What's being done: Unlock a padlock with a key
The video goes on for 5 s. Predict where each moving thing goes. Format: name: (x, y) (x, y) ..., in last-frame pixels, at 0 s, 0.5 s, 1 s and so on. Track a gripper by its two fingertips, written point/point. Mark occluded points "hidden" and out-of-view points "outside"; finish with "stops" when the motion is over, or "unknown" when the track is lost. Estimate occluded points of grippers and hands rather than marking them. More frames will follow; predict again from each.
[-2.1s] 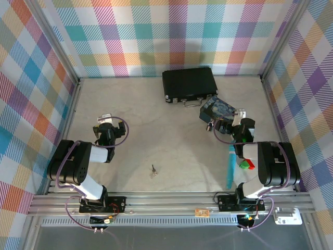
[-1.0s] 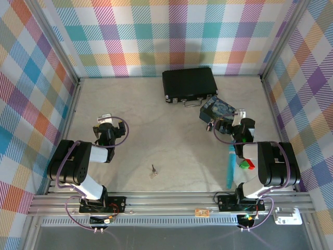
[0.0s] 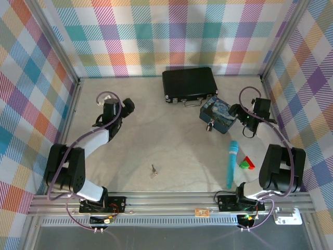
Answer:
blue Starry Night tin box: (219, 115) (217, 115) (212, 118) (190, 122) (163, 115) (160, 113) (156, 112) stops
small metal padlock: (210, 126) (209, 127) (204, 129) (185, 135) (160, 129) (158, 127) (156, 126) stops
small keys on a ring: (154, 171) (154, 171) (154, 171) (154, 171) (154, 171) hidden hidden hidden (157, 173) (170, 164) (180, 141)
robot's left gripper: (112, 109)/(127, 101) (124, 119)/(137, 110) (128, 117)/(141, 108) (127, 118)/(140, 109) (121, 117)/(136, 109) (119, 121)/(134, 113) (114, 128)/(127, 117) (113, 130)/(124, 117) (111, 130)/(122, 117) (120, 128)/(132, 117) (149, 122)/(161, 114)
robot's right gripper: (233, 110)/(247, 119) (228, 114)/(238, 120) (224, 123)/(229, 125) (201, 124)/(209, 125) (172, 111)/(180, 111) (162, 101)/(172, 101) (156, 152)/(166, 146) (152, 172)/(159, 165) (159, 169)/(163, 165) (173, 156)/(174, 156) (180, 134)/(180, 134)

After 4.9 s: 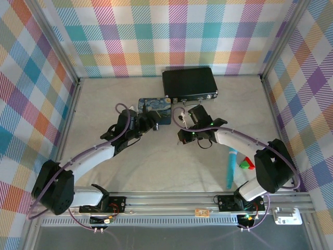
small keys on a ring: (180, 141) (183, 142) (184, 144) (182, 143) (183, 142) (189, 139) (188, 126) (189, 125) (189, 124) (189, 123) (188, 126)
robot's left gripper: (145, 122)/(157, 114) (153, 123)/(164, 115) (151, 122)/(163, 113) (150, 121)/(162, 112) (149, 120)/(161, 112) (157, 122)/(168, 114) (176, 117)/(183, 113) (182, 119)/(186, 117) (185, 119)/(185, 119) (187, 116)/(187, 116) (188, 121)/(188, 121)
robot's right gripper: (180, 136)/(180, 135) (185, 141)/(185, 140) (187, 145)/(194, 142) (185, 141)/(190, 140) (188, 139)/(188, 139) (194, 136)/(194, 136) (193, 123)/(193, 123) (191, 121)/(191, 121) (190, 121)/(192, 121) (193, 121)/(196, 120) (189, 126)/(190, 125)

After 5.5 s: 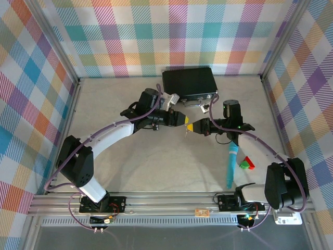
small keys on a ring: (187, 129) (192, 127) (191, 122) (189, 117) (189, 116) (191, 116) (191, 116) (190, 117) (191, 121) stops
robot's left gripper: (184, 118)/(188, 119) (178, 115)/(185, 111) (181, 111)/(188, 106) (176, 110)/(183, 106) (187, 110)/(189, 108) (189, 109)/(189, 109) (189, 108)/(189, 108) (173, 108)/(179, 106) (149, 122)/(160, 121) (149, 126)/(159, 125) (151, 125)/(159, 125)
robot's right gripper: (188, 126)/(189, 126) (194, 124)/(194, 124) (194, 120)/(195, 120) (192, 115)/(192, 115) (191, 114)/(191, 114) (192, 114)/(193, 114) (191, 114)/(192, 114) (193, 115)/(193, 115) (194, 120)/(194, 120) stops

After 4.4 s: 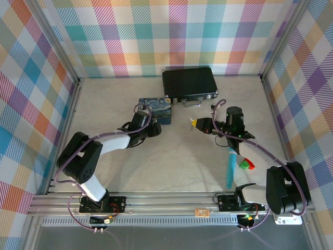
blue Starry Night tin box: (155, 111) (152, 111) (150, 111) (148, 110) (148, 111) (150, 112) (150, 113) (153, 115) stops
small keys on a ring: (191, 122) (191, 123) (191, 123) (191, 124) (189, 128) (180, 134) (173, 135) (171, 134) stops
robot's left gripper: (147, 126)/(158, 125) (151, 125)/(159, 125) (151, 125)/(157, 125) (154, 123)/(156, 123) (157, 123)/(158, 122) (163, 123)/(164, 122) stops
robot's right gripper: (194, 121)/(194, 121) (193, 120)/(193, 120) (192, 119)/(192, 119) (193, 121)/(193, 121) (193, 125)/(193, 125) (186, 131)/(186, 131) (174, 135)/(174, 135) (173, 133)/(173, 133) (172, 133)/(172, 133) stops

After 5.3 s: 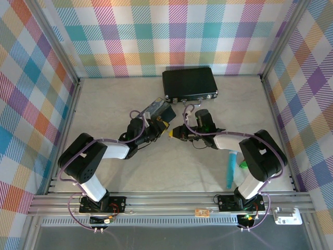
small keys on a ring: (169, 133) (170, 133) (173, 132) (172, 131) (172, 130) (171, 128) stops
robot's right gripper: (170, 133)/(170, 133) (175, 131)/(175, 131) (174, 131)/(174, 131) (174, 131)/(174, 131) (174, 128)/(174, 128) (173, 127)/(173, 127) stops

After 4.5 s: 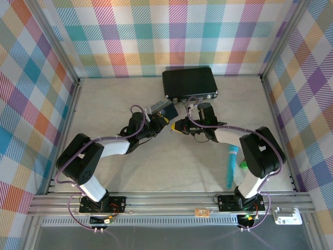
blue Starry Night tin box: (161, 113) (162, 113) (163, 113) (164, 112) (160, 110) (158, 113) (164, 118) (166, 123) (166, 123) stops
small metal padlock: (165, 119) (166, 120) (166, 120) (165, 118) (162, 115) (162, 120) (165, 130) (164, 139) hidden hidden hidden
small keys on a ring: (171, 127) (170, 126) (170, 125) (169, 123) (167, 120) (166, 125) (169, 135) (170, 143) hidden hidden hidden
robot's left gripper: (167, 120)/(168, 120) (168, 119)/(169, 118) (169, 121)/(170, 121) (169, 120)/(169, 119) (165, 114)/(165, 113) (164, 119)/(165, 119) (168, 130)/(168, 129) (161, 138)/(166, 135) (134, 128)/(143, 122) (130, 126)/(138, 119) (132, 125)/(139, 118)
robot's right gripper: (172, 126)/(173, 126) (173, 125)/(173, 125) (171, 125)/(171, 125) (171, 123)/(171, 123) (168, 116)/(168, 116) (168, 122)/(168, 122) (171, 130)/(174, 134) (175, 134)/(181, 135) (157, 143)/(166, 138) (163, 143)/(169, 138) (167, 138)/(168, 138)

